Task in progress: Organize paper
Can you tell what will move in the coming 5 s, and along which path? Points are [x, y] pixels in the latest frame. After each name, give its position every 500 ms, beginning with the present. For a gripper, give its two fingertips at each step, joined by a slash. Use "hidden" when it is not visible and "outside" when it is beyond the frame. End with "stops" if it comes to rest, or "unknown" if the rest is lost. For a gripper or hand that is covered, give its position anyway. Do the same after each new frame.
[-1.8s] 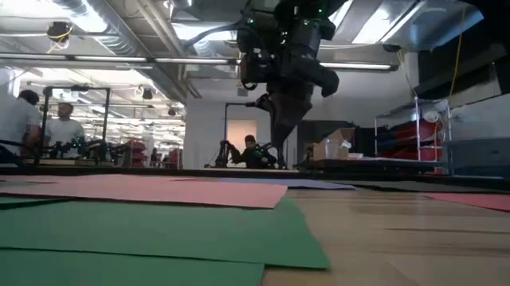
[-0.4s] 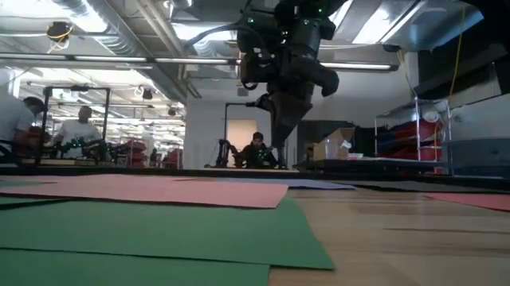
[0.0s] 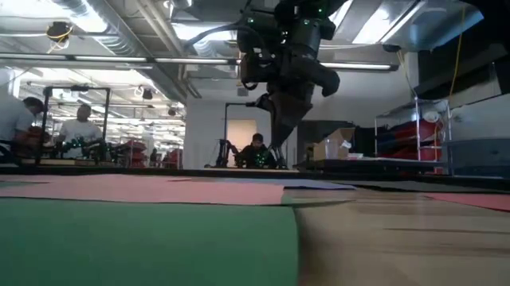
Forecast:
pink paper sheet: [150, 188] [143, 187] [143, 187] [143, 187] [166, 182] [163, 172] [143, 178] [122, 185] [110, 189] [110, 189] [116, 188]
green paper sheet: [159, 208] [139, 213] [139, 213] [139, 213] [159, 201] [159, 196] [155, 198] [150, 201] [147, 202] [147, 202] [165, 200]
green paper sheet: [131, 245] [96, 257] [96, 257] [96, 257] [100, 237] [100, 237] [101, 237] [103, 237] [104, 237] [104, 237] [139, 230]
red paper sheet: hidden hidden hidden hidden [97, 244] [97, 244] [99, 244] [101, 244] [102, 244] [102, 244] [139, 236]
green paper sheet: [18, 192] [14, 191] [14, 191] [14, 191] [28, 186] [28, 188] [25, 189] [22, 190] [20, 191] [20, 191] [25, 191]
right gripper: [277, 149]/[273, 146] [276, 149]/[273, 146] [241, 144]/[237, 141] [253, 183]/[257, 178] [257, 172]/[260, 167] [263, 147]/[266, 143] [246, 147]/[246, 143] [229, 147]/[226, 143] [208, 139]/[202, 133] [200, 153]/[194, 147] [163, 187]/[146, 171]

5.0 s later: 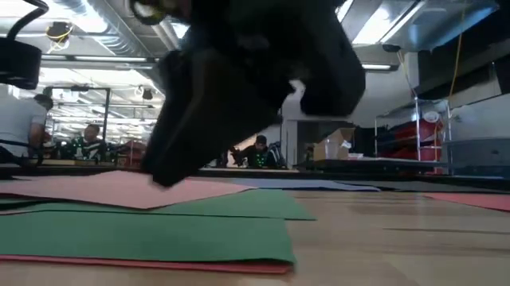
pink paper sheet: [116, 188] [116, 188] [120, 188] [129, 185] [131, 182] hidden hidden [112, 185] [111, 185] [108, 185] [116, 184]
green paper sheet: [165, 200] [165, 200] [172, 200] [178, 198] [177, 192] [155, 180] [168, 189] [175, 195] [172, 195] [165, 195] [175, 195]
green paper sheet: [139, 230] [139, 230] [153, 228] [163, 224] [166, 222] [167, 220] [170, 218] [171, 217] [162, 216] [139, 214] [161, 216]
red paper sheet: [139, 236] [139, 236] [154, 233] [164, 228] [167, 226] [168, 224] [171, 222] [172, 220] [163, 219] [139, 218] [162, 219]
green paper sheet: [25, 191] [25, 191] [29, 191] [36, 191] [36, 188] [32, 173] [34, 184] [36, 191] [34, 190] [30, 190] [36, 190]
right gripper: [163, 187]/[146, 171] [132, 198]/[123, 175] [153, 214]/[141, 190] [175, 212]/[163, 188] [173, 207]/[163, 182] [167, 166]/[159, 156] [177, 177]/[169, 165] [172, 180]/[165, 168] [154, 172]/[149, 166] [152, 170]/[147, 164] [181, 205]/[171, 185]

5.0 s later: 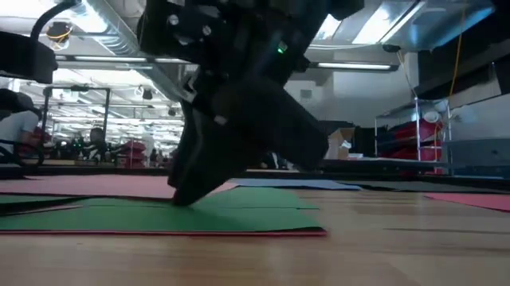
green paper sheet: [175, 195] [155, 186] [169, 193] [171, 194] [173, 194] [177, 196] [182, 198] [188, 198] [194, 199] [191, 200] [186, 200]
green paper sheet: [161, 216] [165, 212] [165, 212] [165, 212] [168, 215] [176, 221] [180, 226] [190, 227] [199, 229] [193, 234] [187, 235]
red paper sheet: [162, 219] [166, 215] [166, 215] [166, 215] [169, 218] [177, 224] [182, 230] [191, 231] [201, 233] [194, 238] [189, 240]
green paper sheet: [36, 190] [28, 163] [38, 185] [40, 189] [40, 190] [40, 191] [40, 193] [44, 194] [48, 194] [45, 195] [42, 194]
left gripper: outside outside outside outside outside outside [30, 188]/[43, 184] [34, 195]/[46, 192] [37, 201]/[48, 198] [72, 188]/[81, 185] [107, 190]/[116, 187]
right gripper: [181, 205]/[171, 185] [175, 198]/[172, 173] [175, 191]/[171, 175] [172, 190]/[169, 175] [175, 194]/[171, 182] [175, 202]/[171, 191] [171, 206]/[166, 199] [219, 186]/[213, 180] [289, 180]/[284, 174] [296, 209]/[288, 205] [289, 209]/[282, 205]

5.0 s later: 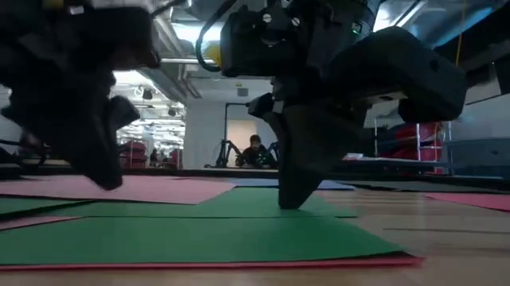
pink paper sheet: [107, 187] [108, 186] [109, 185] [109, 185] [109, 185] [108, 185] [108, 185] [109, 185] [109, 185] [113, 185] [110, 167]
green paper sheet: [186, 200] [183, 201] [179, 201] [177, 201] [177, 201] [172, 202] [171, 202] [168, 203] [167, 203] stops
green paper sheet: [187, 235] [177, 234] [166, 232] [159, 231] [159, 231] [151, 234] [148, 236] [143, 238] [139, 237] [131, 237] [131, 237]
red paper sheet: [189, 240] [178, 239] [167, 237] [160, 237] [160, 237] [151, 241] [148, 242] [143, 244] [139, 243] [131, 243] [131, 243]
left gripper: [107, 190]/[116, 187] [93, 188]/[102, 185] [79, 186]/[87, 182] [60, 185]/[70, 182] [69, 192]/[82, 185] [72, 187]/[87, 179] [90, 180]/[108, 174] [87, 198]/[108, 188] [91, 199]/[110, 191] [95, 196]/[103, 193] [92, 153]/[99, 150]
right gripper: [289, 209]/[282, 205] [286, 210]/[279, 206] [283, 210]/[275, 206] [280, 211]/[273, 207] [280, 211]/[273, 207] [276, 212]/[269, 208] [274, 212]/[267, 208] [269, 213]/[262, 209] [267, 213]/[260, 209] [262, 213]/[255, 209] [262, 213]/[255, 209]

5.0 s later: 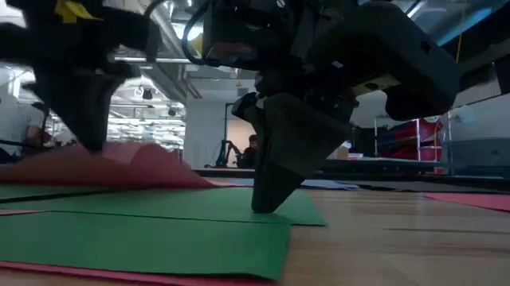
pink paper sheet: [110, 167] [110, 143] [132, 135] [163, 132] [153, 146] [134, 161] [117, 166] [123, 174] [127, 178] stops
green paper sheet: [163, 203] [163, 203] [163, 203] [163, 203] [163, 203] [163, 203] [163, 203] [158, 203] [155, 203] [153, 204] [151, 204]
green paper sheet: [131, 237] [131, 237] [131, 237] [131, 237] [131, 237] [131, 237] [131, 237] [125, 242] [122, 244] [119, 245] [116, 247]
red paper sheet: [131, 243] [131, 243] [131, 243] [131, 243] [131, 243] [131, 243] [131, 243] [125, 248] [122, 250] [122, 250] hidden
left gripper: [92, 153]/[99, 150] [85, 105]/[90, 102] [131, 80]/[135, 79] [155, 76]/[159, 75] [136, 97]/[141, 97] [107, 122]/[113, 122] [80, 136]/[88, 134] [45, 134]/[73, 135] [57, 139]/[78, 139] [76, 156]/[81, 154] [67, 171]/[73, 169]
right gripper: [262, 213]/[255, 209] [262, 213]/[255, 209] [262, 213]/[255, 209] [262, 213]/[255, 209] [262, 213]/[255, 209] [262, 213]/[255, 209] [262, 213]/[255, 209] [257, 214]/[249, 211] [254, 215]/[246, 211] [252, 216]/[244, 212] [248, 216]/[240, 212]

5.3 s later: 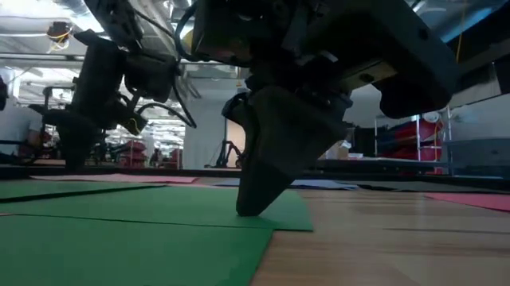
green paper sheet: [151, 204] [120, 200] [120, 200] [120, 203] [130, 207] [163, 167] [195, 127] [195, 127] [195, 127] [181, 165] [159, 221]
green paper sheet: [116, 247] [56, 234] [56, 234] [53, 240] [44, 256] [64, 217] [84, 179] [84, 179] [84, 179] [93, 215] [108, 270]
red paper sheet: hidden [56, 241] [56, 241] [56, 241] hidden hidden [120, 179] [120, 179] [120, 179] [120, 179] hidden
left gripper: [72, 172]/[77, 171] [80, 175]/[84, 173] [80, 175]/[84, 174] [80, 176]/[84, 174] [81, 176]/[85, 175] [82, 176]/[86, 174] [83, 175]/[88, 173] [78, 175]/[83, 173] [77, 174]/[81, 173] [97, 157]/[101, 155] [120, 133]/[124, 131]
right gripper: [248, 216]/[240, 212] [158, 173]/[151, 168] [135, 176]/[129, 171] [114, 182]/[109, 177] [107, 197]/[101, 190] [115, 198]/[110, 193] [124, 200]/[119, 195] stops

